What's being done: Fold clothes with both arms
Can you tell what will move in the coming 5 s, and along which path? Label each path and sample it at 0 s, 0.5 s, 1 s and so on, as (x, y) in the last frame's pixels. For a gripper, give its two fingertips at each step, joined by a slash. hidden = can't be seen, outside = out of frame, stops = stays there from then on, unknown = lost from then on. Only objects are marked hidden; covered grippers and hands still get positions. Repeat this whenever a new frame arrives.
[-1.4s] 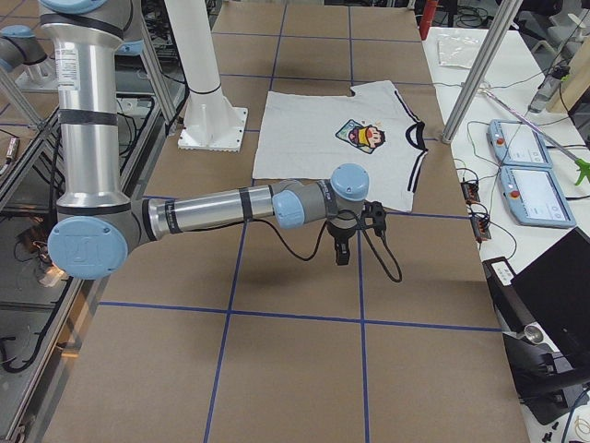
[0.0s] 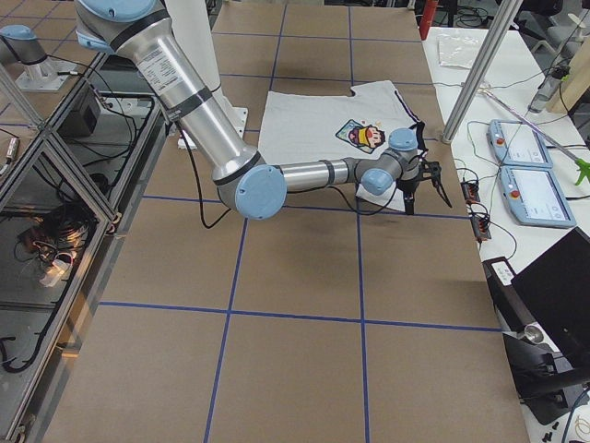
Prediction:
robot's right gripper: (409, 194)/(410, 214) (412, 198)/(411, 217) (414, 201)/(412, 216) (414, 205)/(414, 208) (407, 181)/(407, 181) (398, 157)/(398, 157) (404, 152)/(404, 152) (406, 157)/(406, 157) (408, 160)/(408, 160) (410, 165)/(410, 165) (420, 159)/(417, 168)

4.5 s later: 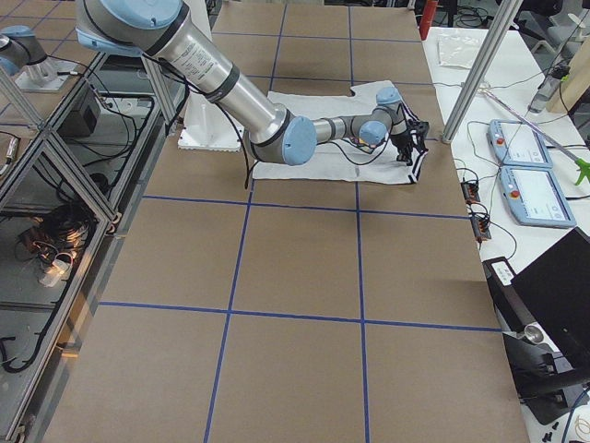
robot's left gripper: outside outside (355, 12)/(354, 18) (350, 44)/(352, 50) (365, 63)/(366, 69) (383, 72)/(384, 78) (388, 78)/(389, 83) (388, 81)/(388, 85) (388, 83)/(389, 85) (390, 84)/(390, 84) (391, 80)/(391, 80)
robot's right gripper: (410, 165)/(410, 165) (418, 161)/(416, 168) (421, 149)/(415, 167) (399, 150)/(392, 172) (388, 153)/(381, 178) (382, 161)/(376, 186) stops

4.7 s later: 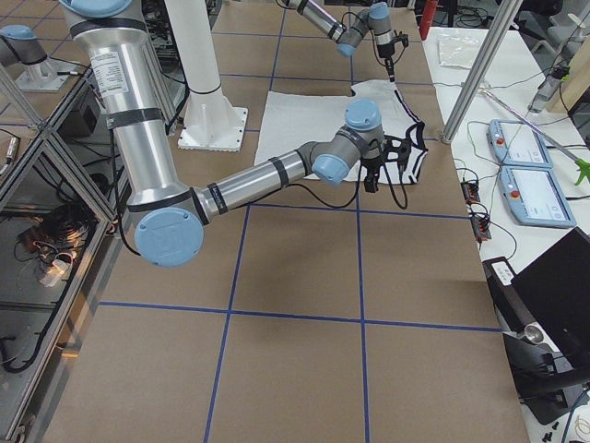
robot's left gripper: (392, 82)/(392, 82) (389, 83)/(389, 83) (387, 100)/(387, 100) (394, 107)/(394, 107) (398, 107)/(398, 107) (395, 104)/(398, 107) (376, 98)/(378, 100) (345, 80)/(346, 81) (324, 65)/(326, 65) stops
robot's right gripper: (381, 163)/(375, 189) (382, 162)/(376, 187) (381, 163)/(375, 189) (381, 165)/(375, 190) (381, 166)/(374, 191) (382, 163)/(375, 188) (372, 158)/(363, 183) (339, 158)/(328, 180) (309, 153)/(293, 172) (283, 152)/(266, 167) (273, 155)/(256, 169)

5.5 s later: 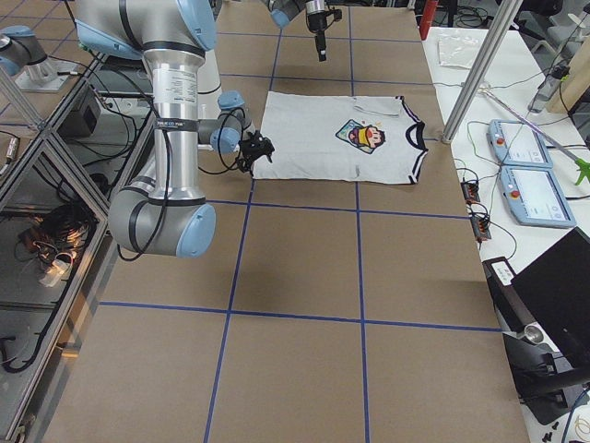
robot's left gripper: (322, 63)/(324, 62) (322, 62)/(323, 62) (322, 62)/(323, 62) (322, 62)/(324, 62) (322, 62)/(324, 62) (312, 69)/(316, 69) (290, 81)/(295, 84) (279, 85)/(286, 90) (278, 87)/(284, 95) (273, 90)/(278, 97) (267, 92)/(272, 98)
robot's right gripper: (270, 163)/(253, 175) (268, 164)/(252, 176) (265, 166)/(249, 178) (263, 170)/(251, 178) (257, 174)/(256, 174) (255, 169)/(255, 169) stops

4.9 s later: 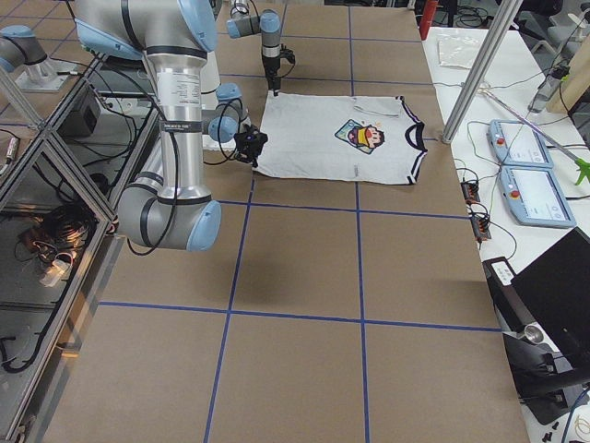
white printed T-shirt: (339, 138) (339, 138) (339, 137) (338, 137) (337, 137) (334, 136) (327, 136) (333, 136) (344, 136) (354, 137) (359, 137)
robot's left gripper: (268, 91)/(273, 98) (266, 92)/(271, 98) (267, 92)/(270, 97) (269, 94)/(269, 94) (265, 89)/(265, 89) (254, 87)/(255, 87) (254, 85)/(254, 85) (277, 79)/(277, 79) (319, 80)/(319, 80) (345, 80)/(345, 80) (364, 85)/(364, 85)
robot's right gripper: (256, 167)/(256, 168) (256, 168)/(256, 168) (257, 168)/(257, 168) (258, 167)/(258, 168) (257, 168)/(256, 168) (246, 167)/(246, 168) (242, 165)/(241, 166) (265, 159)/(264, 159) (306, 154)/(306, 155) (346, 158)/(346, 158) (371, 163)/(371, 164)

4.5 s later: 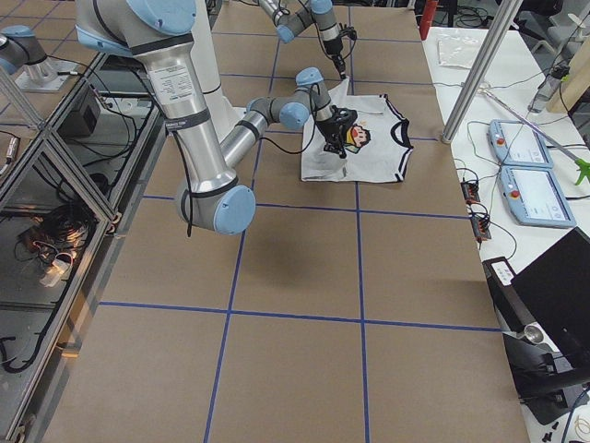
robot's left gripper: (343, 80)/(343, 80) (362, 85)/(362, 85) (374, 83)/(374, 84) (376, 85)/(377, 85) (378, 87)/(379, 88) (381, 83)/(383, 85) stops
robot's right gripper: (343, 157)/(342, 158) (370, 163)/(369, 163) (384, 170)/(384, 170) (388, 174)/(387, 175) (388, 175)/(387, 176) (391, 170)/(388, 174) (370, 157)/(363, 167) (349, 157)/(336, 171) (340, 164)/(326, 176) (336, 167)/(322, 179) (329, 175)/(324, 180)

